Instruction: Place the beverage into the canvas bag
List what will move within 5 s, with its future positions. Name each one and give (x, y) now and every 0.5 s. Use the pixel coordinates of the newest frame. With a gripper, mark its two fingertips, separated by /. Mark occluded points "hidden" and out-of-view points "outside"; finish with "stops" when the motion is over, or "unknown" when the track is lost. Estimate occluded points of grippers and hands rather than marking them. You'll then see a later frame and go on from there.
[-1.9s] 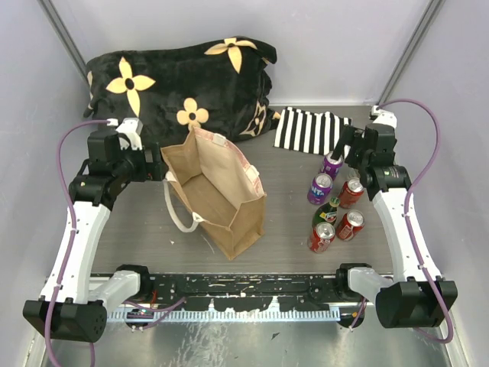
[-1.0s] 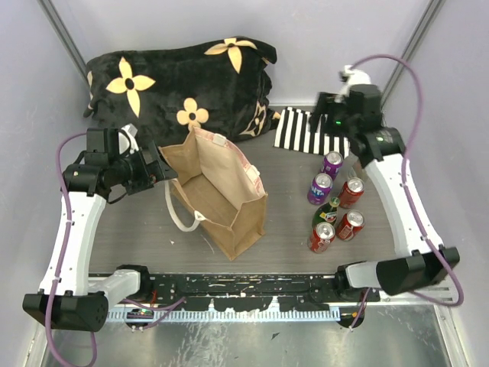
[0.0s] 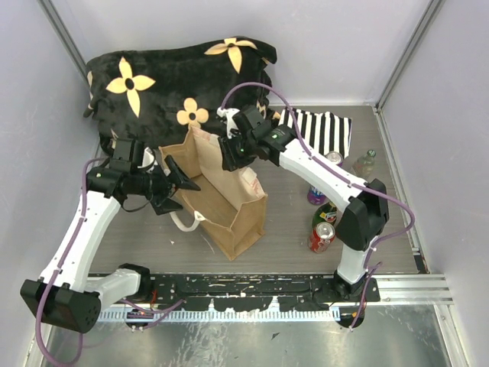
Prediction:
tan canvas bag: (217, 193) (213, 188) (222, 186) (233, 192) (239, 192) stops
robot's left gripper: (182, 206)/(198, 188) (183, 186)/(183, 186) (174, 184)/(174, 184) (185, 192)/(185, 192) (187, 184)/(194, 185) (184, 171)/(208, 173) (187, 169)/(212, 171) (190, 171)/(214, 172) (193, 172)/(216, 174) (194, 173)/(217, 175) (197, 174)/(219, 176)
robot's right gripper: (224, 167)/(232, 164) (234, 163)/(234, 163) (271, 165)/(271, 165) (285, 185)/(286, 185) (287, 178)/(291, 178) (279, 158)/(305, 157) (326, 176)/(354, 183) (329, 196)/(355, 204) (324, 197)/(348, 204) (325, 198)/(345, 205) (334, 201)/(343, 204)

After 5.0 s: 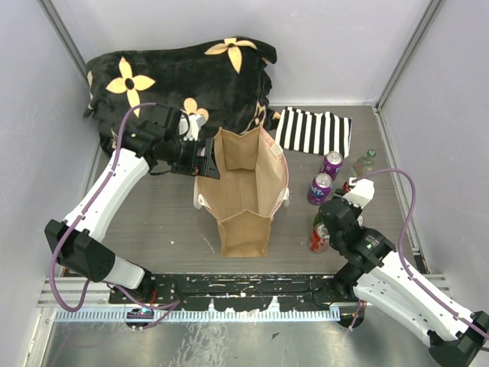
green glass bottle: (325, 213) (325, 213) (323, 200) (308, 152) (259, 135) (235, 160) (233, 171) stops
robot's left gripper: (197, 174)/(219, 176) (197, 177)/(219, 179) (196, 178)/(218, 180) (191, 165)/(215, 167) (179, 162)/(204, 164) (179, 181)/(203, 182) (181, 182)/(204, 184) stops
robot's right gripper: (334, 201)/(343, 204) (334, 199)/(343, 202) (332, 182)/(342, 185) (317, 132)/(328, 133) (261, 108)/(271, 107) (231, 135)/(240, 133) (226, 149)/(235, 147) (227, 152)/(235, 150) (230, 157)/(239, 155) (228, 157)/(236, 155) (223, 155)/(237, 152)

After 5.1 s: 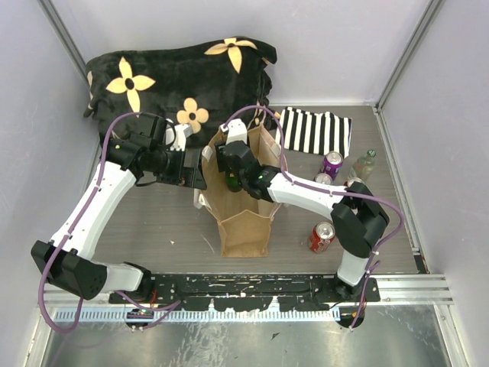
robot's right gripper: (222, 155)/(237, 151) (224, 134)/(242, 131) (298, 97)/(324, 102) (358, 124)/(382, 135) (360, 153)/(381, 164) (360, 154)/(379, 164) (361, 154)/(376, 163) (363, 155)/(375, 162) (360, 153)/(377, 163) (367, 152)/(374, 156) (367, 152)/(374, 156)

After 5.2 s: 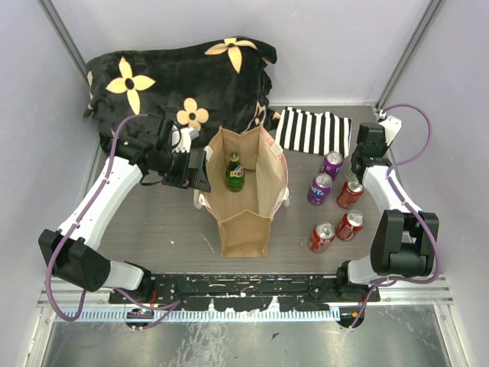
clear glass bottle: (361, 164) (360, 162) (359, 157) (358, 141) (344, 128) (312, 114) (266, 125) (253, 150) (255, 163) (254, 167) (254, 172)
robot's right gripper: (366, 152)/(374, 156) (364, 153)/(371, 157) (365, 144)/(374, 148) (368, 123)/(377, 127) (356, 107)/(365, 111) (329, 96)/(337, 99) (275, 103)/(283, 104) (258, 133)/(267, 133) (256, 145)/(265, 144) (254, 150)/(262, 149) (251, 155)/(260, 153)

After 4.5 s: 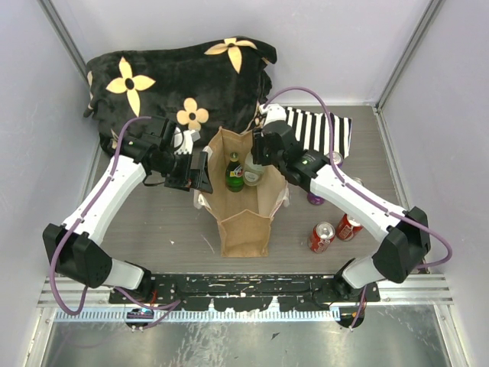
clear glass bottle: (254, 167) (254, 173) (254, 176) (253, 177) (252, 178) (252, 183) (253, 180) (254, 179) (253, 180) stops
robot's right gripper: (253, 150)/(262, 149) (251, 155)/(260, 153) (248, 162)/(256, 160) (248, 165)/(256, 162) (248, 167)/(256, 164) (248, 171)/(256, 168) (250, 170)/(258, 167) (251, 165)/(259, 162) (249, 169)/(258, 166) (249, 169)/(257, 167) (248, 171)/(266, 167)

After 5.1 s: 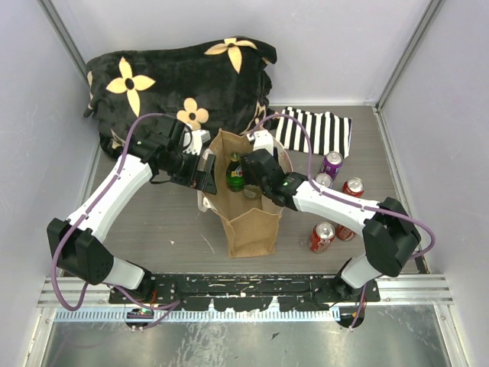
purple soda can: (331, 166) hidden (331, 166) (331, 166) (331, 166) (331, 165) (317, 139) (266, 130) (259, 145) (244, 159) (239, 174)
robot's right gripper: (248, 170)/(266, 166) (238, 133)/(260, 132) (308, 99)/(330, 106) (319, 141)/(341, 147) (322, 158)/(343, 163) (324, 162)/(343, 167) (317, 125)/(336, 131) (259, 130)/(281, 131) (256, 145)/(279, 144) (239, 154)/(262, 152) (236, 171)/(257, 166)

